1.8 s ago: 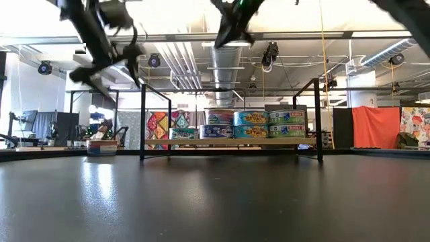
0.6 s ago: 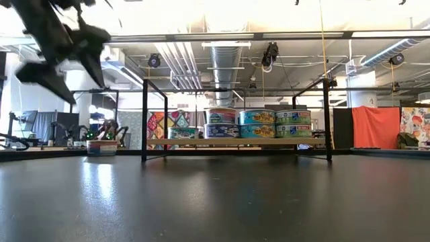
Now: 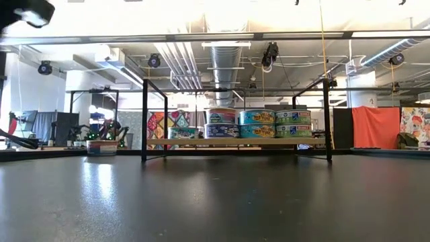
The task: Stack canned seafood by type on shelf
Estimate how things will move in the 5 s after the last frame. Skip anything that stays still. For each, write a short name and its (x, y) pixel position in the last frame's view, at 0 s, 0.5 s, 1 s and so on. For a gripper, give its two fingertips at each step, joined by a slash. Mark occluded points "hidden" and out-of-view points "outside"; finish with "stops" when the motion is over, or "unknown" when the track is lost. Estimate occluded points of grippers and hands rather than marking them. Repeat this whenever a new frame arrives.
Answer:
teal skipjack tuna can: hidden hidden hidden hidden (52, 158) (264, 160) (335, 161) (330, 161) (306, 161) (282, 161) (272, 161)
left gripper: outside outside outside outside outside (125, 58)/(130, 52) (93, 69)/(101, 64) outside outside outside outside
right gripper: outside outside outside outside outside outside outside outside outside (364, 124)/(380, 125) (374, 123)/(393, 123)

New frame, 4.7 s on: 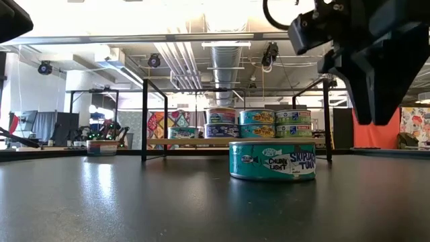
teal skipjack tuna can: (272, 161) (272, 161) (272, 161) (272, 161) (272, 161) (272, 161) (272, 161) (272, 161) (272, 161) (274, 161) (280, 150)
left gripper: outside outside (124, 87)/(130, 81) (179, 104)/(190, 78) (213, 119)/(241, 96) (186, 112)/(206, 89) (138, 99)/(147, 71) (51, 127)/(81, 126) (136, 141)/(146, 137) (236, 174)/(222, 162) (271, 170)/(247, 159)
right gripper: (364, 124)/(380, 125) (381, 122)/(401, 122) (398, 120)/(422, 119) (392, 127)/(429, 124) (381, 138)/(425, 134) (364, 129)/(417, 117) (343, 107)/(409, 82) (319, 122)/(379, 105) (302, 140)/(338, 141) (292, 158)/(328, 172) (295, 152)/(331, 167)

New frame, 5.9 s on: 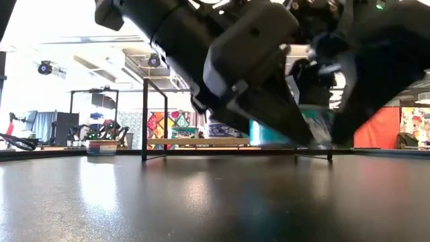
teal skipjack tuna can: (293, 126) (218, 47) (194, 59) (187, 89) (185, 107) (185, 119) stops
left gripper: (310, 143)/(272, 138) (224, 51)/(202, 55) (196, 62)/(185, 61) (186, 93)/(184, 86) (183, 110)/(183, 103) (182, 123)/(182, 116) (176, 124)/(177, 117) (179, 125)/(179, 117) stops
right gripper: (306, 131)/(337, 143) (291, 57)/(299, 55) (246, 39)/(251, 44) (201, 47)/(206, 58) (202, 72)/(204, 75) (201, 89)/(203, 92) (196, 99)/(199, 101) (199, 88)/(201, 90) (194, 93)/(197, 96) (184, 104)/(187, 106) (179, 108)/(182, 110)

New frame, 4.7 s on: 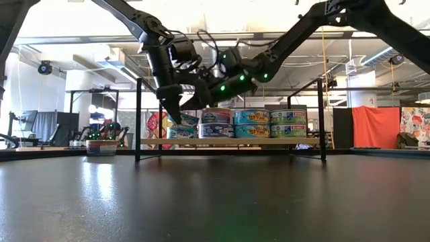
left gripper: (179, 124)/(180, 117) (180, 125)/(181, 117) (180, 125)/(181, 118) (181, 125)/(182, 118) (181, 120)/(182, 114) (179, 114)/(181, 109) (162, 78)/(163, 70) (148, 52)/(144, 38) outside outside outside
right gripper: (179, 108)/(182, 110) (179, 109)/(182, 111) (181, 109)/(183, 111) (179, 111)/(182, 113) (181, 113)/(184, 115) (185, 114)/(189, 116) (186, 87)/(190, 89) (187, 48)/(191, 49) outside outside outside

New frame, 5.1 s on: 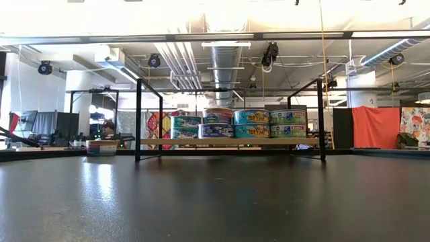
blue and pink Wild Planet salmon can: hidden hidden (54, 161) (54, 161) (54, 161) (58, 161) (66, 161) (64, 161) (66, 160) (69, 160) (96, 128)
left gripper: outside outside outside outside outside outside (39, 192)/(94, 165) (66, 206)/(120, 172) (76, 206)/(134, 173) (81, 203)/(146, 173) (106, 160)/(152, 137)
right gripper: outside outside outside outside outside (161, 153)/(173, 159) (155, 142)/(173, 149) (143, 139)/(165, 147) (143, 144)/(167, 151) (146, 149)/(172, 157) (158, 108)/(179, 116)

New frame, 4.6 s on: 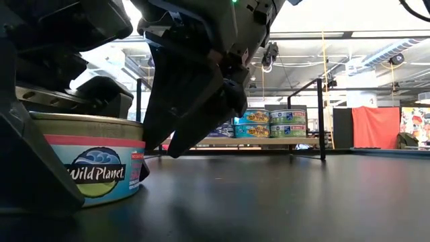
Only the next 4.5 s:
blue and pink Wild Planet salmon can: (70, 160) (100, 124) (130, 87) (157, 66) (169, 86) (176, 106) (181, 124) (179, 126) stops
left gripper: (82, 203)/(147, 173) (110, 154)/(153, 132) (138, 104)/(158, 91) (165, 74)/(169, 67) (178, 93)/(178, 86) (185, 114)/(184, 107) (191, 129)/(189, 123) stops
right gripper: (146, 149)/(173, 157) (160, 101)/(179, 110) (174, 54)/(186, 63) (188, 32)/(193, 38) (189, 58)/(193, 62) (190, 85)/(193, 88) (184, 102)/(187, 105) (181, 108)/(185, 111) stops

